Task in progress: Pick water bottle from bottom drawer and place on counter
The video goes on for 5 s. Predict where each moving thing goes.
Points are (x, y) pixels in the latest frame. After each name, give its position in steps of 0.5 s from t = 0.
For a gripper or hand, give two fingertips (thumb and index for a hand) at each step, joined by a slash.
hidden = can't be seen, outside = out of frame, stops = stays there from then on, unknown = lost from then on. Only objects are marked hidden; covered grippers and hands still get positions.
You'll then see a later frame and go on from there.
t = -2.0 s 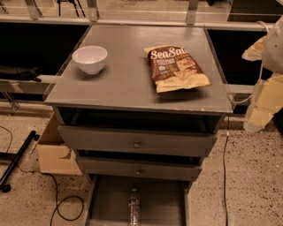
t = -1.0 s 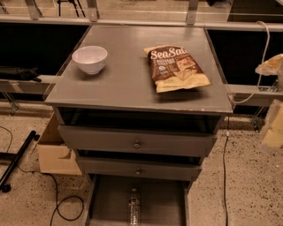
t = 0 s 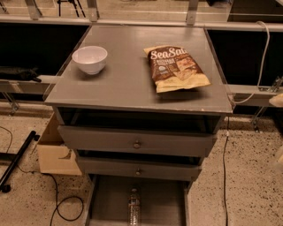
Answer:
robot gripper: (270, 101)/(277, 169) (252, 114)/(276, 192) (228, 126)/(267, 215) (209, 135)/(250, 224) (209, 137)/(242, 222) (200, 145)/(232, 224) (191, 153)/(222, 224) (185, 160)/(207, 224) (184, 169)/(201, 224) (183, 173)/(199, 224) (184, 186)/(197, 224)

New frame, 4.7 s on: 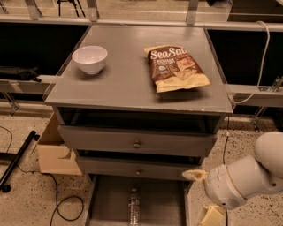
robot gripper: (183, 174)/(199, 224) (184, 192)/(197, 224) (183, 200)/(194, 224) (181, 203)/(191, 224) (180, 206)/(187, 224) (179, 204)/(186, 224) (179, 201)/(183, 224) (183, 195)/(182, 224) (183, 191)/(180, 224) (182, 196)/(180, 224) (181, 200)/(179, 224)

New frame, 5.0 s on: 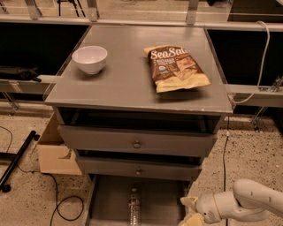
robot gripper: (181, 200)/(179, 224) (170, 205)/(169, 224) (165, 206)/(165, 224) (163, 204)/(164, 224) (159, 201)/(164, 224) (156, 199)/(164, 224) (157, 198)/(162, 224) (158, 196)/(159, 224) (159, 195)/(157, 224) (159, 194)/(155, 224) (159, 194)/(153, 224)

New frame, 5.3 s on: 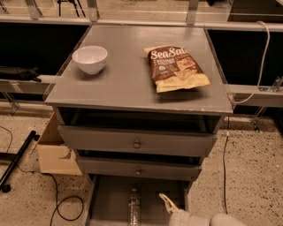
robot gripper: (160, 194)/(151, 224) (156, 192)/(144, 224) (156, 191)/(141, 224) (149, 193)/(131, 224) (144, 196)/(123, 224) (141, 196)/(119, 224) (139, 197)/(115, 224) (140, 195)/(112, 222) (145, 190)/(111, 211) (145, 189)/(109, 207) (148, 190)/(112, 204)

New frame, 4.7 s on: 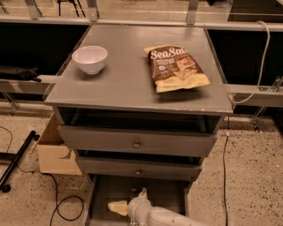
robot gripper: (145, 188)/(109, 206) (150, 191)/(114, 203) (156, 194)/(119, 200) (158, 197)/(122, 199) (154, 200)/(118, 203) (151, 202)/(115, 205) (150, 202)/(115, 204) (150, 203)/(115, 205) (149, 205)/(115, 207) stops
human hand on the right: outside outside outside outside outside outside outside (174, 10)/(178, 12) (173, 17)/(177, 20) outside outside

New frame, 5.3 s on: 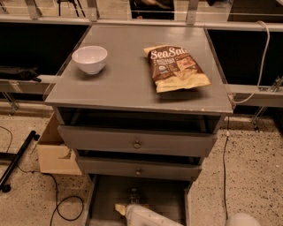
clear water bottle: (134, 208) (134, 208) (133, 208) (133, 208) (134, 206) (137, 204) (142, 201) (142, 203) (142, 207) (144, 206) (152, 205)
dark smartphone: (163, 4) (166, 19) (168, 20) stops
robot gripper: (149, 205)/(116, 206) (143, 204)/(122, 205) (140, 203)/(125, 205) (140, 203)/(125, 205) (141, 202)/(127, 203) (145, 200)/(130, 200) (149, 198)/(134, 198) (150, 200)/(134, 200) (150, 203)/(134, 204) (152, 201)/(136, 203) (160, 199)/(143, 201)
human hand on the left: (168, 7)/(156, 5) (164, 12)/(157, 20) (165, 20)/(162, 25) (165, 11)/(163, 15) outside outside outside outside outside outside outside

